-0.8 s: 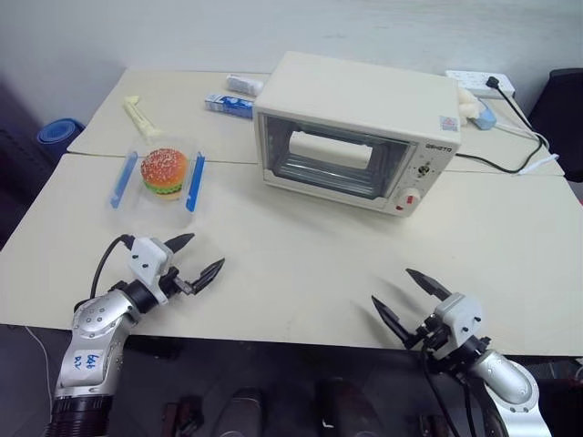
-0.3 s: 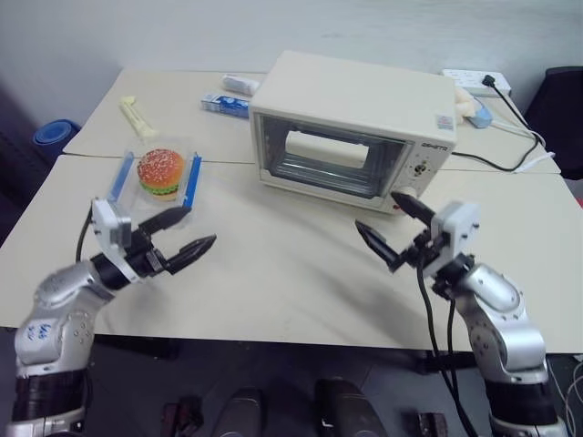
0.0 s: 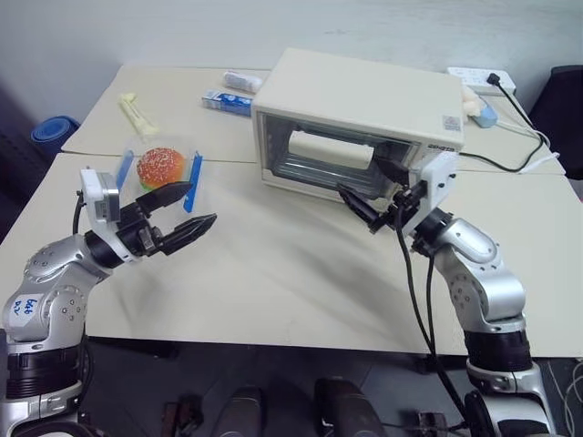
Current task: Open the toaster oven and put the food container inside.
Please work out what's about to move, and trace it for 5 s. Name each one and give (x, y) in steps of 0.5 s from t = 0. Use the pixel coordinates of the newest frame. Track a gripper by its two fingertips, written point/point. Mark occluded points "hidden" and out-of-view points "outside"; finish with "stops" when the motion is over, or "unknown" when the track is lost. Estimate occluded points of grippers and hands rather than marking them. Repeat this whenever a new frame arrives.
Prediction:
glass toaster oven door: (333, 158) (324, 185) (323, 199) (320, 222) (321, 225) (321, 227) (322, 227) (318, 227) (313, 227) stops
clear food container with blue clips holding a burger: (159, 180) (160, 179) (163, 179) (164, 178) (166, 178) (167, 178) (166, 179) (154, 181) (142, 183) (215, 198) (301, 204)
left gripper: (193, 184)/(217, 215) (196, 169)/(220, 196) (236, 175)/(247, 189) (269, 199)/(271, 202) (183, 230)/(204, 232) (97, 260)/(137, 263) (92, 236)/(127, 233) (97, 216)/(118, 217) (101, 197)/(109, 200) (172, 176)/(176, 181) (257, 168)/(259, 172)
right gripper: (336, 185)/(373, 157) (319, 237)/(350, 200) (340, 267)/(366, 229) (373, 298)/(398, 259) (362, 282)/(385, 239) (351, 266)/(372, 218) (350, 268)/(369, 220) (352, 273)/(372, 226) (354, 278)/(374, 232) (373, 287)/(398, 245) (383, 294)/(415, 255)

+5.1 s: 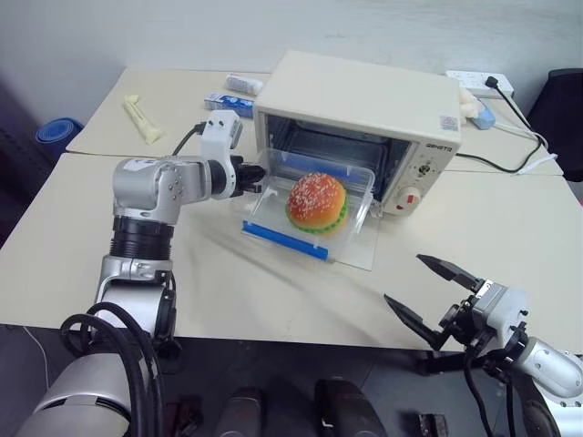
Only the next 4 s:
glass toaster oven door: (312, 227) (309, 227) (318, 227) (318, 227) (313, 226) (314, 226) (312, 220) (327, 181) (338, 157)
clear food container with blue clips holding a burger: (309, 205) (315, 208) (328, 208) (328, 182) (329, 162) (333, 157) (330, 158) (332, 158) (335, 157)
left gripper: (264, 169)/(266, 173) (244, 159)/(247, 162) (259, 222)/(261, 225) (281, 209)/(283, 212) (288, 178)/(290, 181) (247, 196)/(251, 217) (220, 200)/(230, 237) (209, 183)/(226, 219) (200, 198)/(220, 233)
right gripper: (383, 293)/(416, 255) (378, 283)/(413, 244) (351, 276)/(360, 265) (352, 236)/(355, 233) (348, 202)/(350, 198) (377, 228)/(379, 225) (380, 249)/(383, 245) (390, 204)/(395, 199) (397, 211)/(407, 197)

